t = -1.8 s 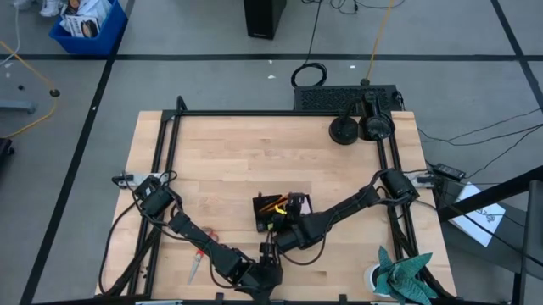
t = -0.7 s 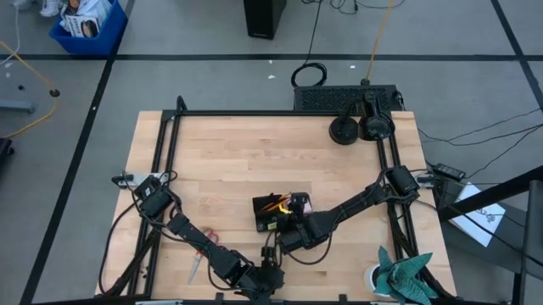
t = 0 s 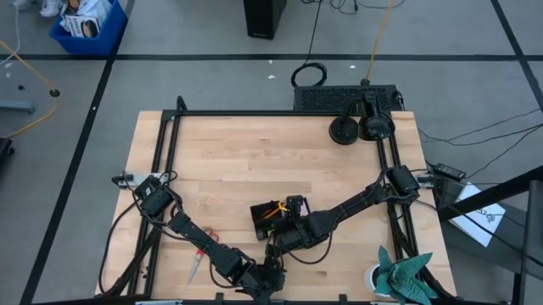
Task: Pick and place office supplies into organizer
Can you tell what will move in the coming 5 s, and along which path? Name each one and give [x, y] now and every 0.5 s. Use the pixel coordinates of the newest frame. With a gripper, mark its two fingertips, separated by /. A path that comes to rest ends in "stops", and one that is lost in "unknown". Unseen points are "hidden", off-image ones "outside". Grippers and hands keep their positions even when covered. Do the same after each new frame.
robot's left gripper: [288, 271]/[286, 280] [288, 270]/[286, 278] [285, 261]/[283, 269] [285, 265]/[283, 273] [267, 287]/[265, 296] [268, 260]/[268, 268] [265, 248]/[266, 256] [263, 239]/[264, 246] [262, 235]/[264, 242] [262, 235]/[264, 243] [255, 253]/[255, 262]
robot's right gripper: [284, 224]/[284, 212] [285, 223]/[285, 214] [288, 217]/[288, 217] [294, 220]/[294, 220] [301, 214]/[301, 214] [301, 191]/[301, 191] [299, 179]/[299, 179] [298, 191]/[298, 191] [299, 200]/[299, 200] [299, 198]/[299, 198] [303, 189]/[303, 189]

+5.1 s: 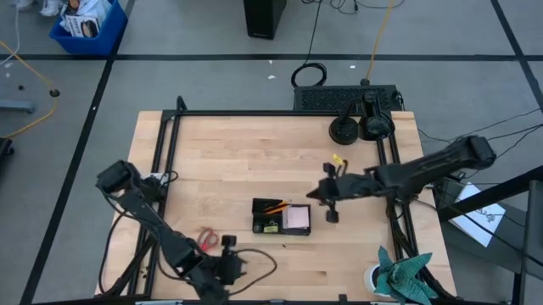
robot's left gripper: [249, 263]/[248, 272] [233, 257]/[233, 266] [214, 242]/[216, 251] [198, 242]/[203, 247] [197, 238]/[203, 242] [204, 234]/[215, 243] stops
robot's right gripper: [306, 194]/[306, 194] [320, 218]/[320, 218] [323, 215]/[323, 215] [326, 210]/[326, 210] stops

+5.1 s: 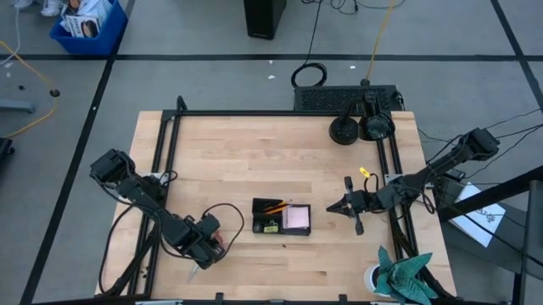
red-handled scissors: [206, 252] [207, 253] [208, 252] [213, 249] [217, 245] [242, 231] [267, 216] [278, 205] [273, 200] [269, 201] [267, 203]
robot's left gripper: [207, 237]/[215, 245] [212, 236]/[219, 244] [211, 240]/[216, 247] [216, 244]/[220, 250] [229, 236]/[230, 238] [247, 222]/[247, 225] [274, 215]/[274, 218] [290, 200]/[290, 202] [284, 193]/[285, 196] [274, 195]/[275, 198] [272, 198]/[272, 201]

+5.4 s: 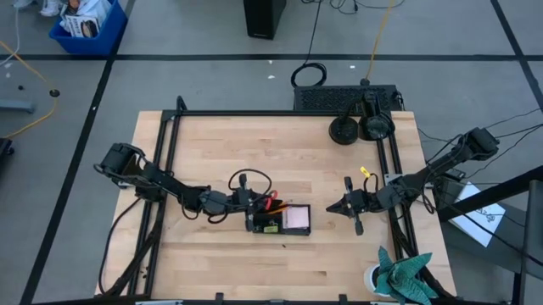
red-handled scissors: [265, 204] [274, 208] stops
robot's left gripper: [272, 199]/[273, 202] [271, 204]/[272, 213] [267, 202]/[267, 213] [233, 199]/[233, 200] [228, 180]/[228, 180] [217, 177]/[217, 177] [219, 189]/[219, 189] stops
robot's right gripper: [326, 209]/[326, 209] [326, 209]/[326, 209] [326, 209]/[326, 209] [326, 206]/[326, 206] [324, 178]/[324, 178] [333, 171]/[333, 171] [334, 178]/[334, 178] [335, 173]/[335, 173] stops

